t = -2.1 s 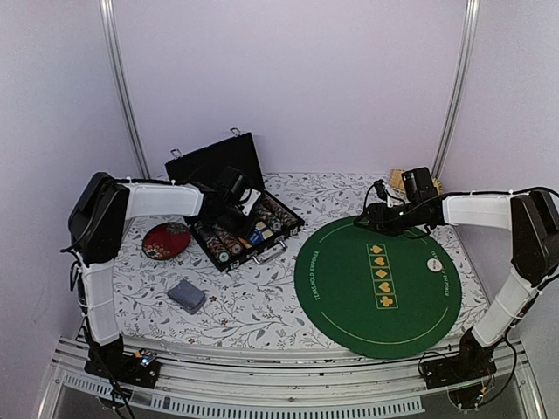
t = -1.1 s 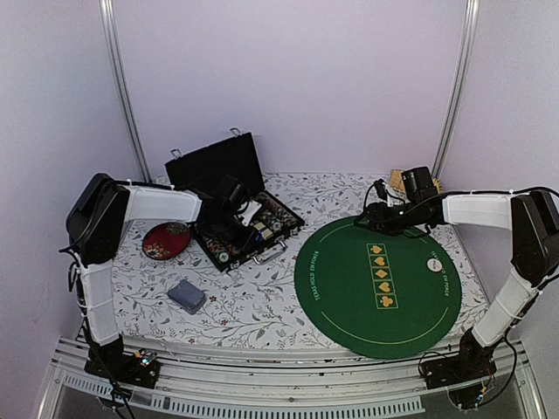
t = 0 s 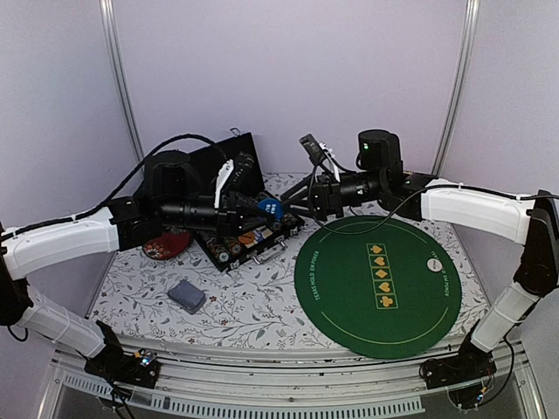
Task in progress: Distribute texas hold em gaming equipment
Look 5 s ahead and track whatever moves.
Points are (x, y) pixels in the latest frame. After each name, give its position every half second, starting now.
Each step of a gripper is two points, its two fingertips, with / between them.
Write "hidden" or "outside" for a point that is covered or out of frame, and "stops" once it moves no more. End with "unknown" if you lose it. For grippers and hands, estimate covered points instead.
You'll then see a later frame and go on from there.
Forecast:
blue small blind button: (270, 209) (276, 216) (289, 228) (348, 320) (346, 337) (334, 330) (327, 324) stops
robot's left gripper: (274, 218)/(274, 218) (276, 219)/(276, 220) (268, 207)/(280, 230) (245, 217)/(268, 229) (240, 220)/(264, 233) (237, 221)/(262, 233) (231, 218)/(256, 229) (216, 223)/(243, 232) (231, 231)/(254, 240) (238, 234)/(254, 240) (238, 234)/(251, 239)
robot's right gripper: (283, 208)/(282, 200) (279, 212)/(278, 211) (292, 225)/(292, 225) (352, 313)/(352, 313) (353, 335)/(353, 335) (333, 324)/(334, 324) (327, 313)/(335, 315) (331, 261)/(349, 257) (330, 267)/(348, 261) (331, 273)/(348, 268) (330, 273)/(347, 268)

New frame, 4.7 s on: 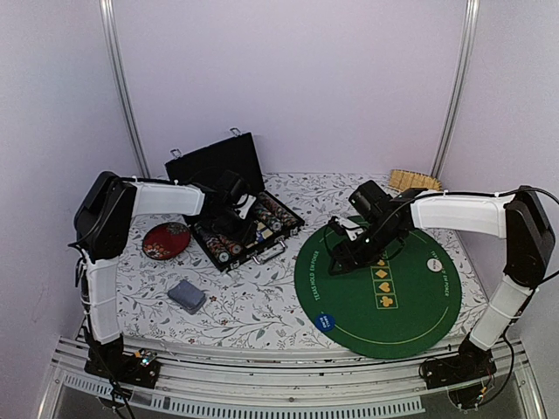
robot's left gripper: (237, 233)/(253, 240) (239, 234)/(251, 239) (235, 233)/(244, 236) (238, 231)/(256, 238) (239, 236)/(253, 241) (239, 235)/(254, 241) (241, 235)/(252, 240) (241, 232)/(249, 235) (230, 227)/(241, 228) (233, 238)/(240, 238) (237, 239)/(244, 239)
robot's right gripper: (330, 273)/(348, 268) (330, 273)/(347, 268) (327, 272)/(344, 267) (319, 261)/(335, 258) (318, 263)/(334, 261) (317, 262)/(333, 260) (315, 260)/(331, 258) (314, 258)/(329, 255) (280, 217)/(290, 219) (260, 229)/(268, 231) (252, 230)/(259, 233)

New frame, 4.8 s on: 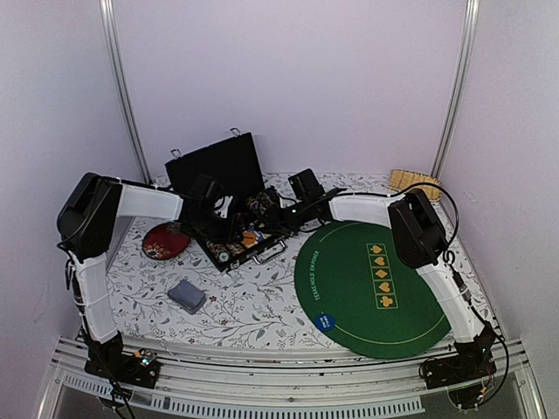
robot's left gripper: (236, 239)/(243, 239) (238, 239)/(244, 239) (238, 236)/(248, 236) (238, 226)/(255, 232) (238, 228)/(252, 237) (240, 230)/(252, 243) (231, 222)/(243, 231) (234, 207)/(251, 221) (240, 223)/(258, 241) (239, 223)/(256, 242) (226, 216)/(244, 234)
robot's right gripper: (255, 230)/(262, 232) (247, 230)/(253, 233) (249, 230)/(257, 234) (289, 196)/(298, 199) (293, 218)/(302, 220) (292, 221)/(302, 223) (292, 220)/(301, 223) (292, 223)/(302, 226) (294, 228)/(303, 231) stops

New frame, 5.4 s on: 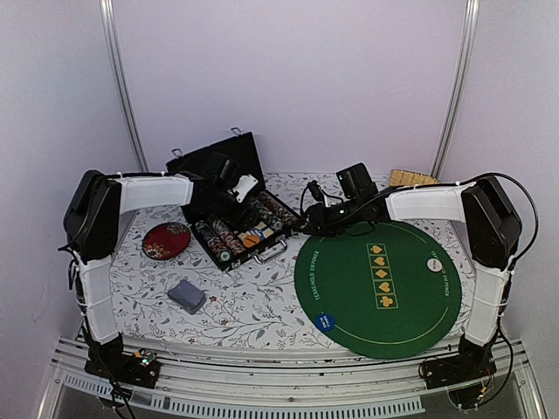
orange big blind button: (251, 240) (248, 241) hidden (245, 237) (245, 237) (245, 237) (246, 236) (246, 235) hidden hidden (300, 280)
robot's left gripper: (238, 206)/(258, 224) (244, 221)/(265, 239) (238, 224)/(258, 240) (226, 223)/(246, 237) (229, 222)/(250, 234) (234, 226)/(253, 237) (239, 229)/(254, 238) (241, 231)/(252, 237) (238, 225)/(249, 231) (247, 223)/(256, 231) (272, 224)/(278, 236)
robot's right gripper: (294, 229)/(303, 231) (298, 240)/(307, 243) (296, 235)/(306, 237) (296, 235)/(306, 238) (296, 235)/(306, 238) (296, 235)/(306, 238) (296, 235)/(306, 238) (297, 237)/(307, 239) (296, 233)/(306, 236) (292, 226)/(300, 231) (283, 221)/(289, 227)

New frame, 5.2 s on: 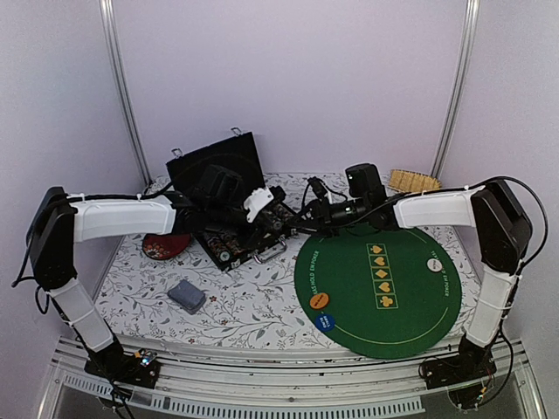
orange big blind button: (319, 300) (315, 301) (316, 303) (322, 294) (333, 259) (342, 235) (344, 228) stops
robot's left gripper: (271, 226)/(278, 238) (255, 246)/(266, 258) (243, 237)/(257, 248) (239, 234)/(254, 246) (234, 235)/(249, 247) (229, 235)/(245, 246) (225, 238)/(242, 248) (209, 232)/(231, 241) (229, 237)/(244, 251) (226, 240)/(238, 250) (230, 243)/(239, 250)
robot's right gripper: (290, 223)/(297, 229) (302, 281)/(328, 275) (306, 305)/(324, 296) (315, 299)/(330, 290) (326, 256)/(341, 251) (339, 232)/(353, 229) (337, 227)/(357, 223) (337, 201)/(359, 196) (334, 213)/(353, 207) stops

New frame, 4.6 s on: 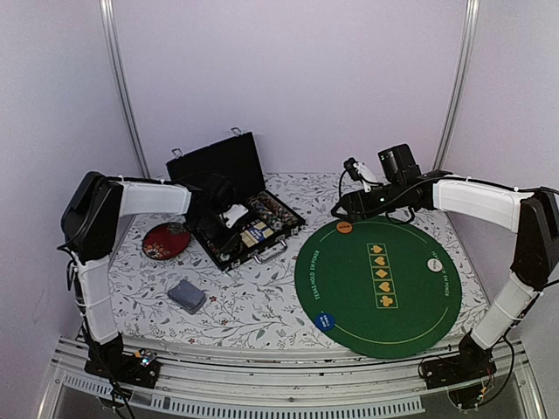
stack of red poker chips: hidden hidden (240, 238) (264, 225) (275, 223) (275, 227) (275, 228) (274, 229) (275, 231) (274, 231) (281, 235)
robot's left gripper: (226, 242)/(237, 251) (230, 243)/(239, 250) (228, 221)/(239, 224) (266, 230)/(273, 225) (273, 229)/(279, 223) (272, 229)/(278, 222) (273, 229)/(278, 222) (273, 230)/(278, 222) (273, 232)/(277, 224) (275, 233)/(279, 225) (280, 240)/(283, 231)
robot's right gripper: (333, 213)/(352, 207) (333, 213)/(351, 207) (334, 206)/(352, 199) (296, 237)/(304, 205) (276, 236)/(278, 208) (271, 234)/(270, 212) (270, 236)/(269, 212) (270, 238)/(268, 214) (272, 242)/(269, 220) (271, 238)/(269, 222) (276, 246)/(276, 231)

